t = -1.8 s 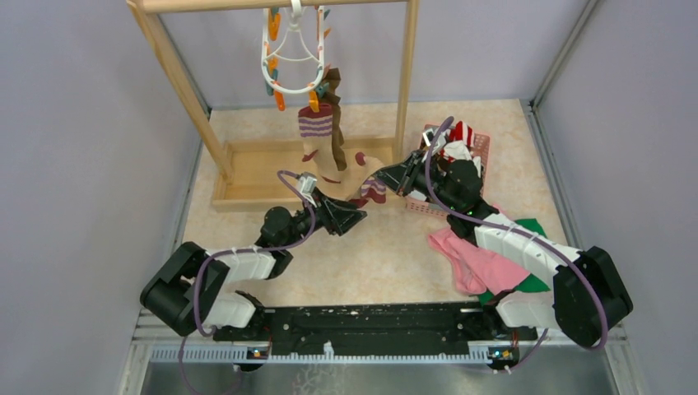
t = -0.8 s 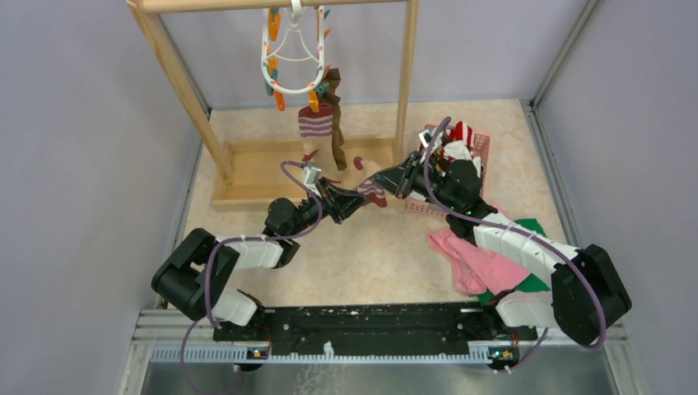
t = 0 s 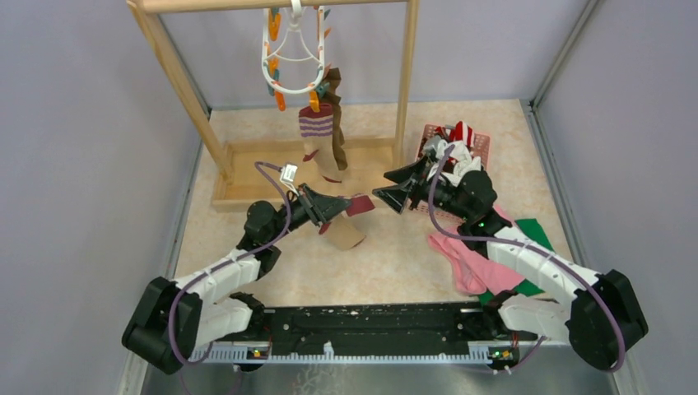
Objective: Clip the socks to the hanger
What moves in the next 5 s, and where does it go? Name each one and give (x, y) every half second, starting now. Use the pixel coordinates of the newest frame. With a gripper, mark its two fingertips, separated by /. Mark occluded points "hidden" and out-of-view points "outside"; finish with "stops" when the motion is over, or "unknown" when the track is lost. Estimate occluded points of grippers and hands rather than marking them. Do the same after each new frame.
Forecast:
robot's left gripper: (350, 200)/(350, 200) (343, 209)/(343, 209) (346, 216)/(346, 216) (345, 216)/(345, 216) (346, 214)/(346, 214) (342, 217)/(341, 215) (317, 208)/(326, 231) (328, 203)/(341, 226) (338, 204)/(343, 216) (338, 210)/(338, 210) (324, 203)/(324, 203)
robot's right gripper: (373, 189)/(383, 174) (372, 223)/(378, 193) (356, 235)/(357, 208) (355, 227)/(356, 210) (353, 214)/(353, 212) (353, 217)/(353, 217) (360, 206)/(360, 206) (348, 211)/(348, 210) (345, 213)/(345, 212) (345, 215)/(345, 208) (344, 198)/(349, 170)

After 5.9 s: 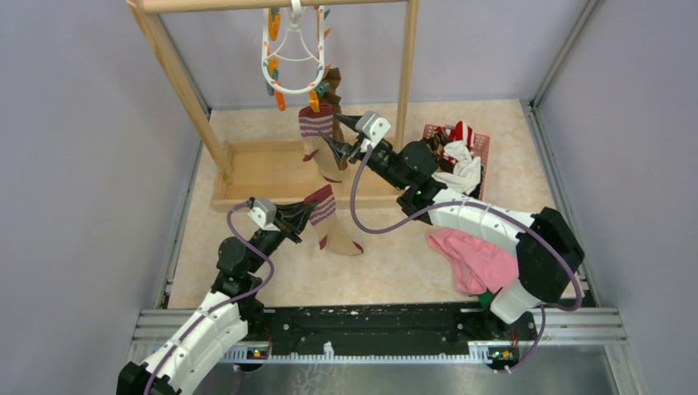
tan sock with maroon striped cuff: (318, 142) (318, 142) (318, 142) (315, 142) (326, 138) (356, 125) (376, 110) (369, 110) (350, 122) (343, 126) (337, 129)
brown sock: (335, 119) (335, 119) (334, 119) (333, 119) (334, 115) (343, 111) (347, 106) (342, 104) (338, 108) (333, 110) (329, 113)
robot's left gripper: (316, 200)/(316, 200) (316, 200)/(316, 200) (317, 201)/(317, 201) (318, 201)/(318, 201) (320, 203)/(320, 203) (325, 207)/(325, 207) (328, 208)/(328, 208) (329, 207)/(329, 207) (330, 207)/(330, 207) (330, 206)/(330, 206) (325, 197)/(325, 197)
robot's right gripper: (319, 130)/(331, 115) (325, 133)/(336, 121) (322, 124)/(329, 117) (321, 120)/(327, 113) (331, 116)/(331, 116) (365, 93)/(365, 92) (384, 79)/(384, 78) (381, 78)/(381, 78) (373, 103)/(379, 98) (368, 124)/(381, 108) (341, 184)/(348, 159)

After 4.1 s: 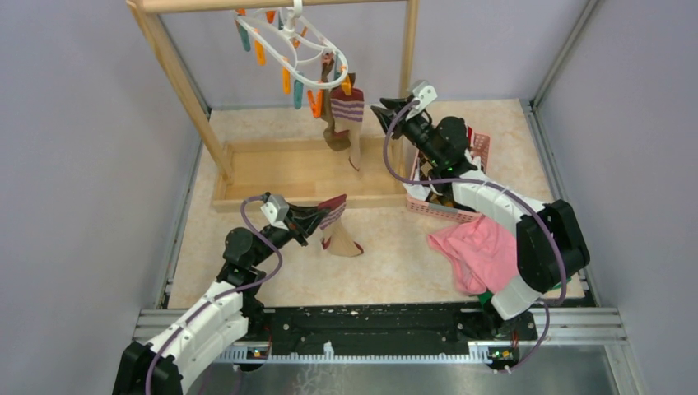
tan sock with maroon striped cuff: (337, 227) (335, 223) (333, 219) (332, 214) (330, 211) (329, 204) (324, 183) (321, 166) (327, 162) (333, 159) (333, 159)
tan sock with maroon striped cuff: (348, 123) (342, 126) (336, 129) (334, 133) (329, 135) (325, 136) (325, 136) (328, 135) (338, 132) (348, 129) (350, 123)
robot's left gripper: (330, 208)/(330, 208) (329, 205)/(329, 205) (324, 196)/(324, 196) (320, 193)/(320, 193) (319, 192)/(319, 192) (317, 191)/(317, 191) (288, 175)/(307, 185) (272, 140)/(297, 150) (275, 118)/(292, 129) (290, 117)/(300, 127) (312, 117)/(324, 125)
robot's right gripper: (373, 104)/(380, 99) (364, 130)/(378, 111) (341, 186)/(347, 160) (331, 192)/(334, 173) (328, 190)/(329, 183) (326, 183)/(326, 182) (314, 150)/(314, 150) (318, 128)/(318, 127) (332, 122)/(333, 121) stops

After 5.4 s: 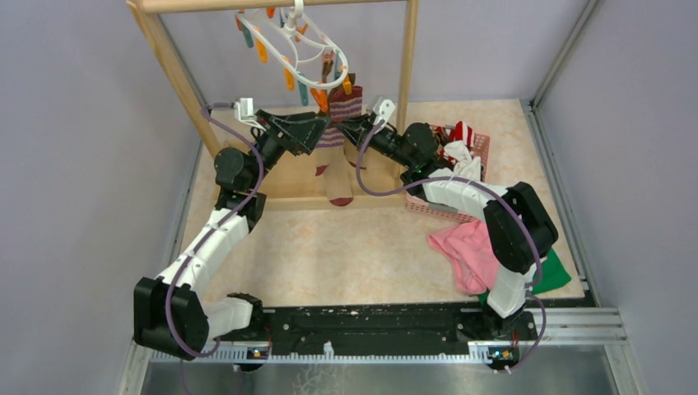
tan sock with maroon striped cuff: (333, 159) (333, 159) (334, 158) (334, 157) (333, 154) (333, 149) (332, 145) (331, 142) stops
robot's left gripper: (314, 112)/(328, 117) (312, 104)/(325, 105) (313, 96)/(325, 97) (313, 88)/(325, 89) stops
robot's right gripper: (334, 121)/(335, 120) (335, 120)/(335, 119) (335, 119)/(335, 119) (335, 118)/(336, 118) (336, 118)/(336, 117) (336, 120)/(337, 119) (333, 107)/(333, 106) (331, 110)/(331, 109) (329, 115)/(329, 115) (330, 110)/(330, 110) (329, 106)/(329, 106)

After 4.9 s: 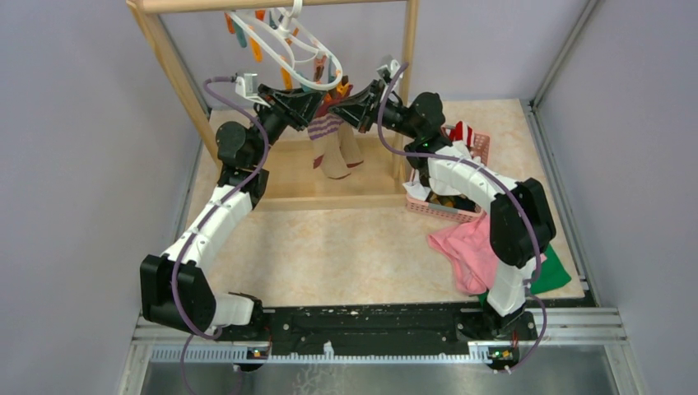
robot's left gripper: (318, 87)/(324, 89) (318, 88)/(324, 90) (318, 88)/(323, 91) (317, 89)/(323, 92) (318, 89)/(324, 93) (318, 89)/(324, 93) (317, 90)/(323, 94) (320, 93)/(330, 101) (315, 116)/(328, 128) (322, 112)/(336, 119) (320, 101)/(336, 101)

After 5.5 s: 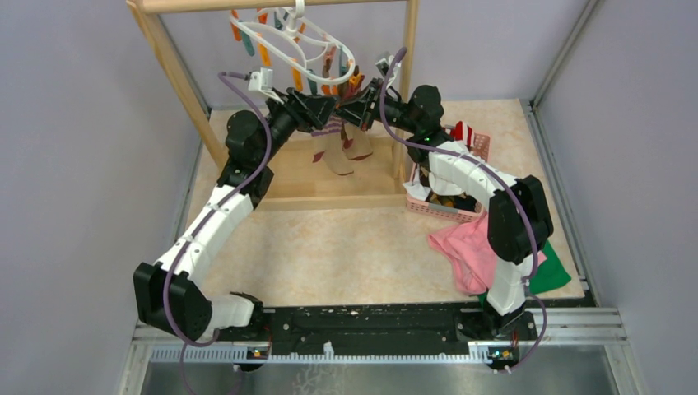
robot's left gripper: (321, 95)/(337, 96) (324, 89)/(340, 89) (326, 85)/(341, 85) (330, 85)/(336, 85) stops

